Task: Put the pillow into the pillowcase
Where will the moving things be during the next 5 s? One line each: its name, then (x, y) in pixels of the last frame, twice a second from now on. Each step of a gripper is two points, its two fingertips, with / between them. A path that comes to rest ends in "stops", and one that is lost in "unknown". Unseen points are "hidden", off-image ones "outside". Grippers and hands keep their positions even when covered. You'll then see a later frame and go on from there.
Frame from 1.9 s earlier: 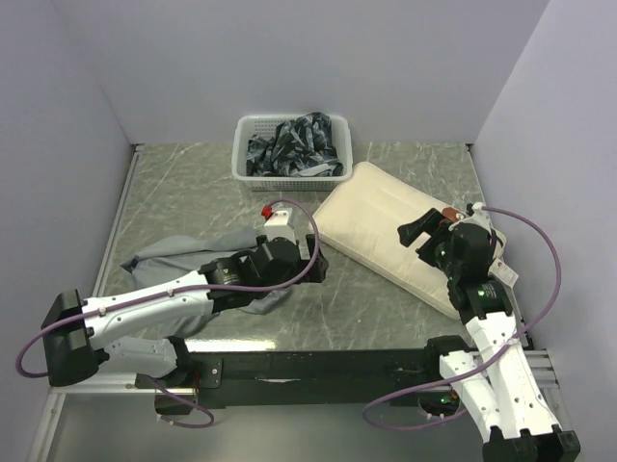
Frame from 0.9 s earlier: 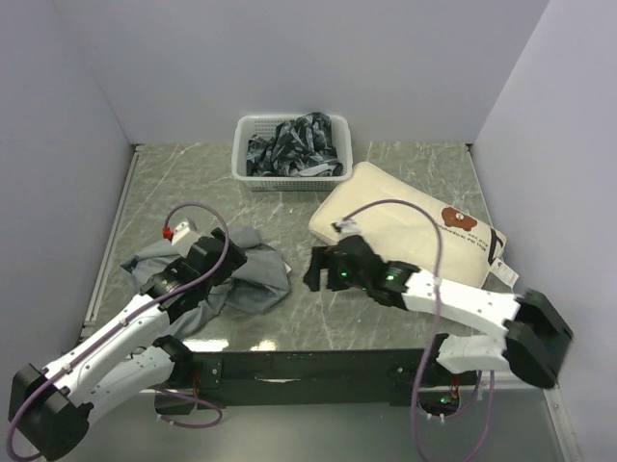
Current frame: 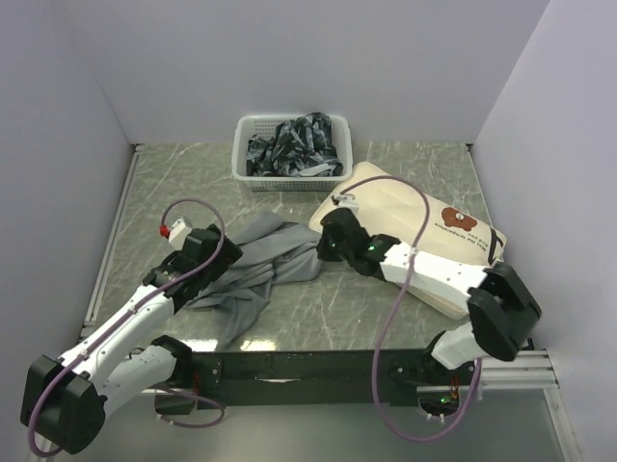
grey pillowcase: (243, 271) (262, 268) (262, 268) (264, 263) (258, 192) (242, 179) (228, 178) (207, 171) (220, 208) (221, 218) (220, 218)
robot's left gripper: (214, 271)/(238, 249) (239, 278)/(264, 266) (247, 299)/(268, 291) (247, 276)/(247, 276) (138, 166)/(138, 166) (70, 144)/(70, 144) (85, 118)/(85, 118) (61, 95)/(62, 95) (172, 180)/(194, 161) (272, 226)/(298, 222) (279, 262)/(305, 259)
robot's right gripper: (319, 248)/(319, 248) (334, 244)/(334, 244) (334, 244)/(334, 244) (336, 234)/(336, 234) (366, 143)/(366, 143) (391, 119)/(391, 119) (363, 109)/(363, 109) (363, 163)/(363, 163) (326, 258)/(349, 260) (342, 226)/(367, 232) (343, 229)/(367, 234)

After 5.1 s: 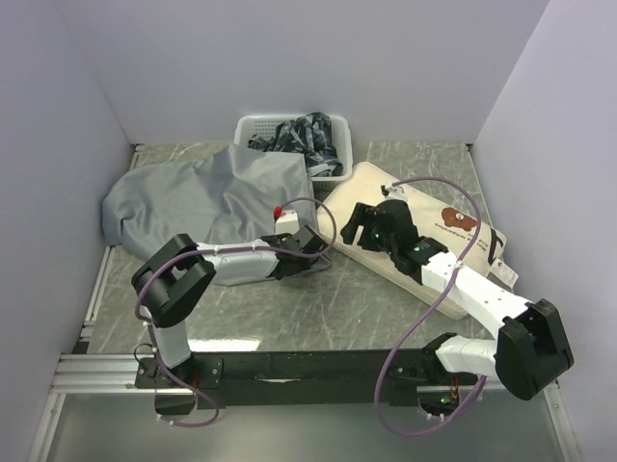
cream pillow with bear print: (409, 238) (409, 238) (410, 239) (412, 242) (414, 254) (415, 256) stops
grey pillowcase: (220, 218) (206, 226) (204, 239) (204, 244) stops
robot's left gripper: (283, 264)/(299, 262) (253, 295)/(253, 295) (248, 310)/(248, 310) (234, 307)/(260, 293) (254, 273)/(280, 267) (277, 259)/(293, 258) (280, 252)/(288, 252) (279, 253)/(289, 254) (282, 255)/(287, 255) (281, 251)/(282, 251) (275, 256)/(275, 256)
robot's right gripper: (343, 231)/(367, 236) (348, 228)/(375, 234) (344, 192)/(373, 200) (357, 212)/(357, 212) (358, 246)/(358, 246) (359, 251)/(359, 251) stops

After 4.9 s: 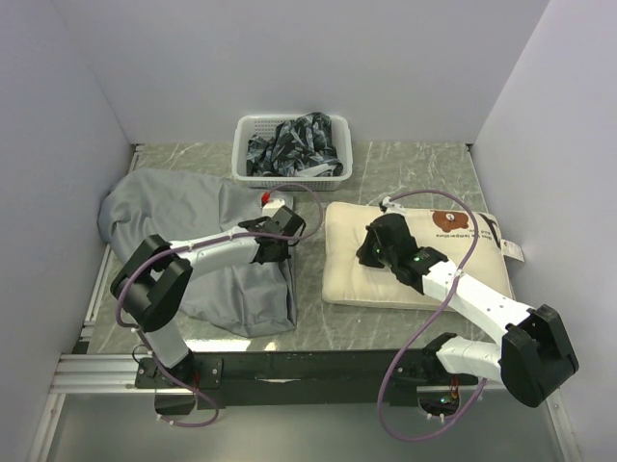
cream pillow with bear print: (416, 257) (386, 270) (368, 271) (361, 266) (359, 264) (364, 264) (362, 272) (359, 277) stops
grey pillowcase: (203, 247) (203, 247) (202, 247) (201, 248) (199, 250) (199, 250) (196, 251) (194, 254) stops
robot's left gripper: (276, 255)/(277, 255) (271, 240)/(271, 240) (273, 238)/(273, 238) (266, 248)/(266, 248) (270, 256)/(270, 256) (274, 253)/(275, 253) (265, 229)/(266, 229) (233, 281)/(248, 273) (235, 235)/(256, 230) (239, 257)/(259, 261) (236, 253)/(256, 258)
robot's right gripper: (358, 253)/(358, 253) (333, 269)/(333, 269) (307, 269)/(307, 269) (303, 246)/(303, 246) (303, 240)/(303, 240) (305, 241)/(305, 241) (303, 268)/(303, 268) (301, 282)/(301, 282) stops

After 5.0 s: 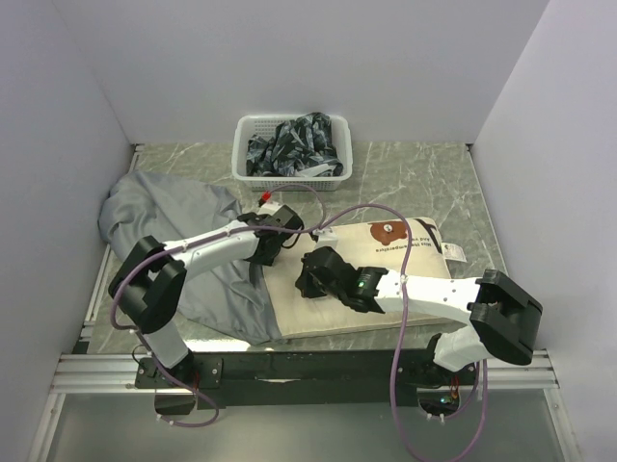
cream pillow with bear print: (358, 278) (357, 278) (357, 278) (353, 282) (346, 287) (341, 290) (343, 278) stops
grey pillowcase: (192, 254) (192, 254) (192, 254) (194, 255) (194, 256) (193, 257) (198, 256) (199, 256) (199, 256) (199, 256) (210, 261)
robot's left gripper: (237, 253)/(255, 258) (239, 252)/(250, 255) (246, 253)/(246, 253) (252, 212)/(252, 212) (252, 204)/(252, 204) (260, 202)/(260, 202) (286, 221)/(291, 222) (243, 236)/(272, 233) (251, 277)/(274, 280) (269, 270)/(269, 270) (307, 252)/(307, 252)
robot's right gripper: (297, 283)/(297, 283) (297, 283)/(297, 283) (297, 283)/(297, 283) (294, 288)/(294, 288) (289, 291)/(289, 291) (286, 287)/(286, 287) (285, 259)/(285, 259) (285, 257)/(298, 255) (299, 274)/(329, 269) (308, 277)/(309, 277) (303, 264)/(304, 264)

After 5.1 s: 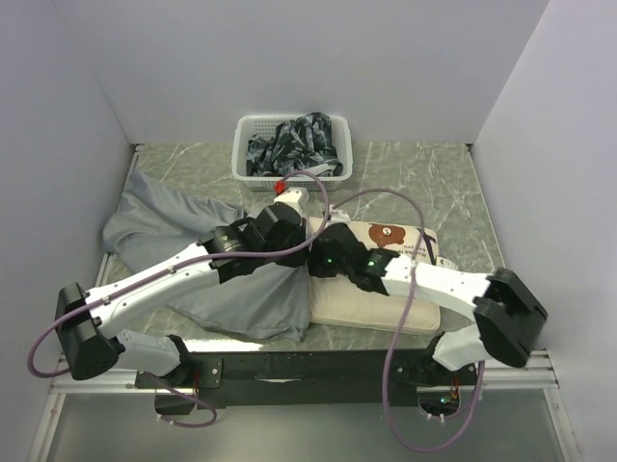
cream pillow with bear print: (346, 275) (342, 275) (336, 274) (318, 280) (314, 282) (314, 283) (315, 286) (318, 287) (316, 287) (316, 288) (318, 293)
grey pillowcase: (212, 262) (210, 262) (208, 262) (201, 265) (201, 266) (201, 266) (206, 266) (216, 267) (217, 268) (217, 268) (222, 274)
robot's left gripper: (308, 254)/(308, 254) (301, 259)/(301, 259) (297, 260)/(297, 260) (259, 269)/(287, 268) (265, 225)/(292, 231) (262, 239)/(262, 239) (313, 216)/(313, 216) (322, 223)/(345, 232) (278, 288)/(303, 300) (275, 341)/(289, 350) (316, 331)/(316, 331)
robot's right gripper: (306, 263)/(311, 263) (391, 236)/(420, 253) (402, 254)/(421, 269) (381, 264)/(381, 264) (382, 266)/(382, 266) (380, 266)/(380, 266) (372, 267)/(372, 267) (378, 260)/(378, 260) (370, 259)/(395, 271) (369, 270)/(394, 282) (376, 276)/(379, 278)

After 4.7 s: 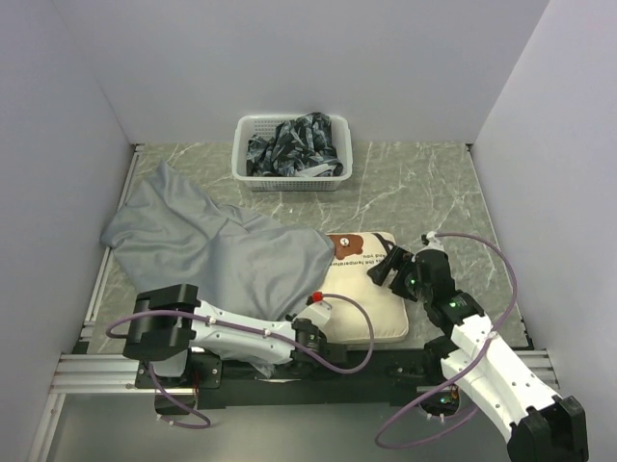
cream pillow with bear print: (315, 289) (319, 297) (304, 276) (290, 243) (293, 233) (293, 234) (294, 234) (300, 235) (303, 238) stops
grey pillowcase: (217, 268) (225, 279) (221, 259) (213, 234) (212, 233) (212, 233) (212, 234) (210, 228) (213, 225) stops
robot's left gripper: (278, 343)/(278, 343) (335, 302)/(335, 302) (305, 186)/(305, 186) (291, 187)/(291, 187) (295, 189)/(295, 189) (302, 190)/(302, 190) (284, 172)/(311, 172) (257, 214)/(274, 214) (264, 222)/(282, 221) (272, 227)/(286, 227) (264, 214)/(279, 214)
robot's right gripper: (369, 272)/(392, 282) (375, 276)/(377, 277) (358, 273)/(372, 277) (356, 215)/(382, 222) (367, 213)/(395, 213) (358, 221)/(382, 218) (365, 220)/(366, 220) (369, 221)/(370, 221) (371, 225)/(373, 225) stops

